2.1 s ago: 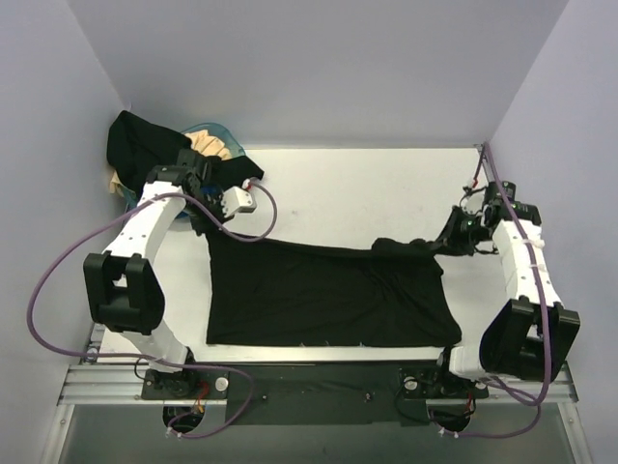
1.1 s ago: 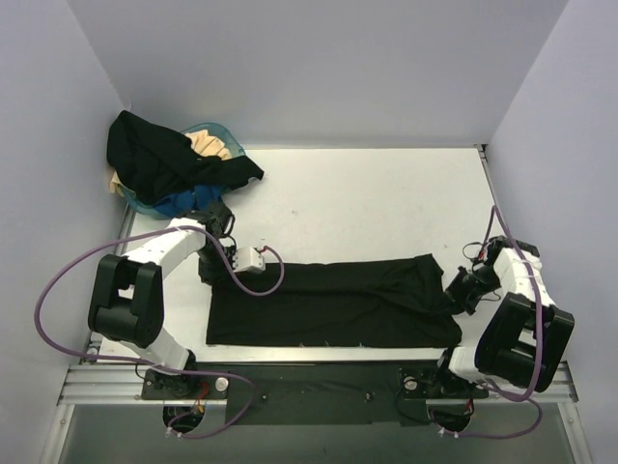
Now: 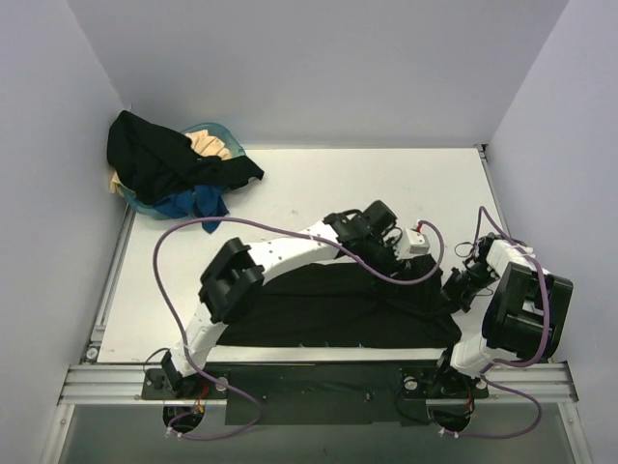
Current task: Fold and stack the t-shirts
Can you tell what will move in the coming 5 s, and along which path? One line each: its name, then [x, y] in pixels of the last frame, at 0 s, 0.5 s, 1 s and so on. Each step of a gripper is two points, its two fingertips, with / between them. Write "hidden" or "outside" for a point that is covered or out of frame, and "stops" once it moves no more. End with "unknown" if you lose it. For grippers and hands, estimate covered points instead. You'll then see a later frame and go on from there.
robot's left gripper: [391, 280]/[394, 293] [397, 278]/[401, 287] [398, 289]/[398, 289] [377, 302]/[377, 302] [366, 311]/[365, 321] [383, 291]/[384, 301] [378, 308]/[379, 311] [372, 294]/[372, 294] [371, 274]/[371, 274] [371, 264]/[376, 272] [292, 244]/[299, 254]
robot's right gripper: [428, 313]/[430, 316] [428, 314]/[430, 316] [428, 314]/[430, 316] [422, 317]/[425, 320] [415, 312]/[426, 320] [416, 303]/[427, 311] [416, 326]/[419, 328] [421, 291]/[424, 293] [421, 280]/[424, 282] [424, 270]/[433, 276] [421, 257]/[430, 263]

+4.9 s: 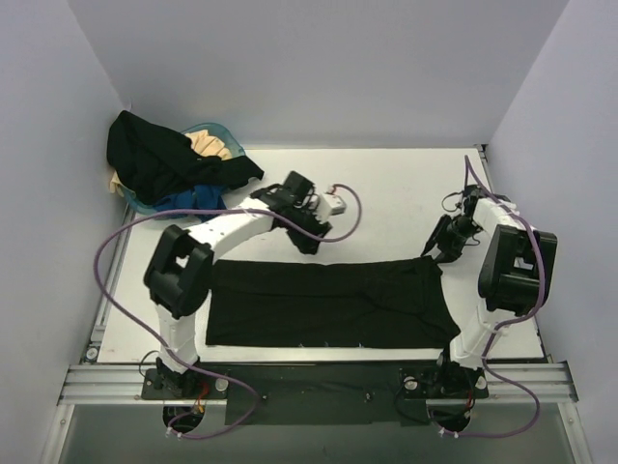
black t-shirt with blue and tan print: [332, 304] [332, 304] [333, 301] [333, 301] [333, 301] [333, 301] [333, 301] [333, 301] [334, 285] [337, 255] [341, 255]
robot's left gripper: [312, 244]/[318, 253] [254, 270]/[255, 272] [254, 266]/[256, 269] [255, 246]/[260, 252] [244, 246]/[250, 251] [241, 244]/[247, 250] [235, 247]/[241, 253] [229, 255]/[236, 261] [230, 259]/[237, 265] [252, 275]/[257, 282] [251, 290]/[255, 296]
robot's right gripper: [422, 256]/[432, 263] [429, 261]/[431, 262] [435, 255]/[442, 261] [418, 241]/[420, 242] [373, 287]/[375, 288] [368, 265]/[370, 265] [368, 281]/[371, 281] [416, 301]/[418, 303] [418, 261]/[420, 263] [388, 188]/[390, 189] [420, 153]/[425, 159]

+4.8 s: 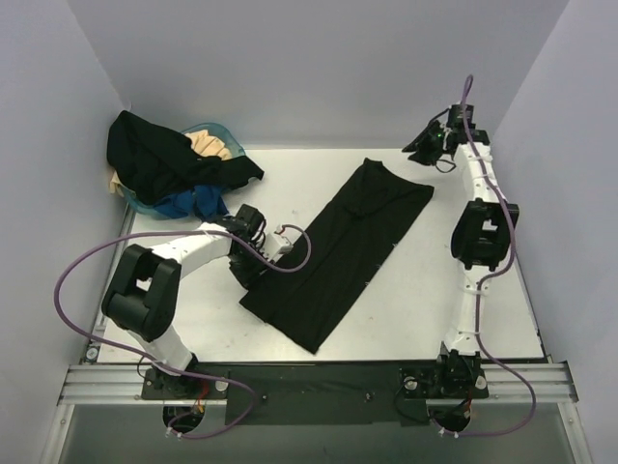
black t-shirt with blue and tan print: [337, 253] [349, 259] [351, 255] [353, 251] [353, 249] [353, 249] [353, 249] [354, 251] [354, 237] [354, 226] [354, 224]
robot's left gripper: [250, 284]/[254, 290] [282, 318]/[283, 325] [263, 311]/[265, 319] [268, 302]/[268, 313] [303, 319]/[293, 334] [310, 327]/[299, 341] [301, 331]/[301, 331] [304, 330]/[304, 330] [329, 247]/[329, 247] [319, 221]/[319, 221] [322, 217]/[322, 217]
robot's right gripper: [403, 152]/[409, 158] [427, 198]/[432, 207] [407, 185]/[407, 187] [400, 159]/[404, 175] [400, 226]/[417, 240] [380, 335]/[398, 345] [380, 341]/[383, 343] [379, 343]/[382, 344] [387, 272]/[389, 273] [390, 246]/[392, 247] [391, 240]/[393, 241]

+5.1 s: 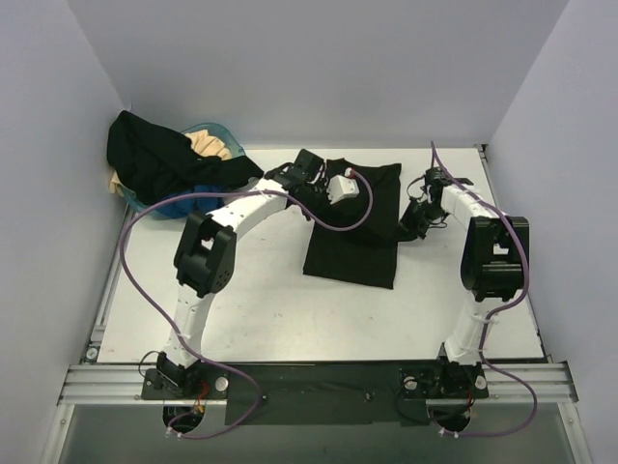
black t-shirt with blue and tan print: [354, 224] [354, 224] [353, 222] [353, 219] [353, 218] [353, 218] [353, 219] [353, 221] [343, 250] [334, 267] [341, 257]
robot's left gripper: [323, 214]/[323, 214] [313, 180]/[319, 189] [330, 229]/[330, 229] [320, 214]/[320, 214] [326, 183]/[326, 183] [310, 231]/[308, 245] [308, 251]/[303, 265] [308, 261]/[308, 261] [289, 299]/[289, 299] [297, 247]/[297, 247] [307, 222]/[307, 222]
robot's right gripper: [390, 239]/[394, 241] [414, 223]/[418, 226] [380, 234]/[382, 235] [382, 233]/[384, 234] [391, 221]/[393, 222] [381, 245]/[399, 257] [365, 270]/[381, 281] [371, 281]/[374, 282] [371, 326]/[374, 327] [381, 275]/[383, 276] [385, 235]/[388, 237]

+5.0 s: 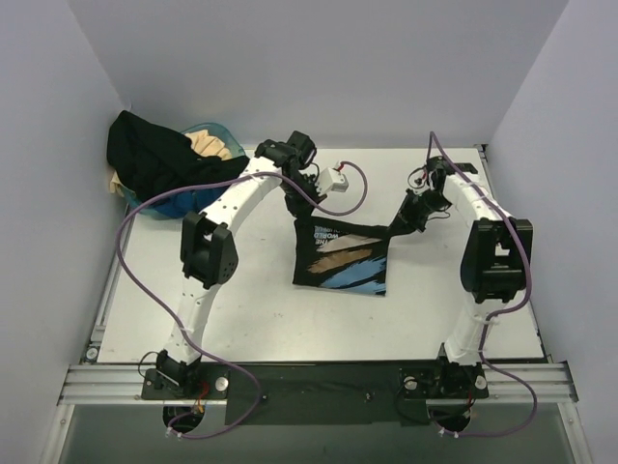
black t-shirt with blue and tan print: [342, 255] [348, 246] [364, 237] [369, 234] [370, 233] [374, 229] [375, 228] [375, 228] [376, 228] [382, 226] [382, 226]
robot's left gripper: [307, 221]/[307, 221] [315, 212]/[315, 212] [337, 202]/[337, 202] [333, 169]/[339, 176] [349, 203]/[349, 203] [340, 203]/[343, 205] [333, 198]/[338, 202] [335, 230]/[340, 233] [334, 223]/[341, 228] [314, 199]/[323, 204] [281, 192]/[291, 198]
robot's right gripper: [385, 234]/[387, 236] [389, 224]/[391, 226] [405, 214]/[407, 216] [427, 194]/[433, 201] [401, 213]/[403, 214] [412, 202]/[414, 204] [417, 210]/[432, 222] [403, 235]/[414, 244] [409, 236]/[412, 238] [426, 221]/[439, 227] [373, 233]/[375, 233]

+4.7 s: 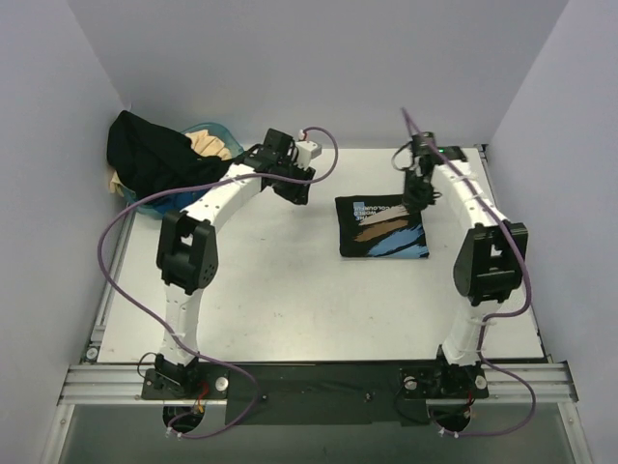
black t-shirt with blue and tan print: [382, 226] [382, 226] [406, 205] [423, 185] [429, 174] [433, 171] [434, 169] [430, 168] [436, 168] [443, 167] [437, 168]
robot's left gripper: [298, 197]/[307, 202] [279, 194]/[289, 200] [261, 191]/[272, 196] [235, 189]/[246, 194] [224, 189]/[236, 194] [223, 189]/[235, 193] [220, 192]/[231, 196] [217, 192]/[229, 197] [215, 192]/[227, 197] stops
robot's right gripper: [408, 213]/[411, 213] [377, 241]/[379, 240] [414, 219]/[416, 220] [430, 202]/[432, 203] [433, 185]/[434, 186] [393, 157]/[412, 160] [393, 186]/[408, 176] [396, 171]/[398, 170] [414, 172]/[417, 171] [394, 173]/[413, 167] [404, 146]/[406, 147]

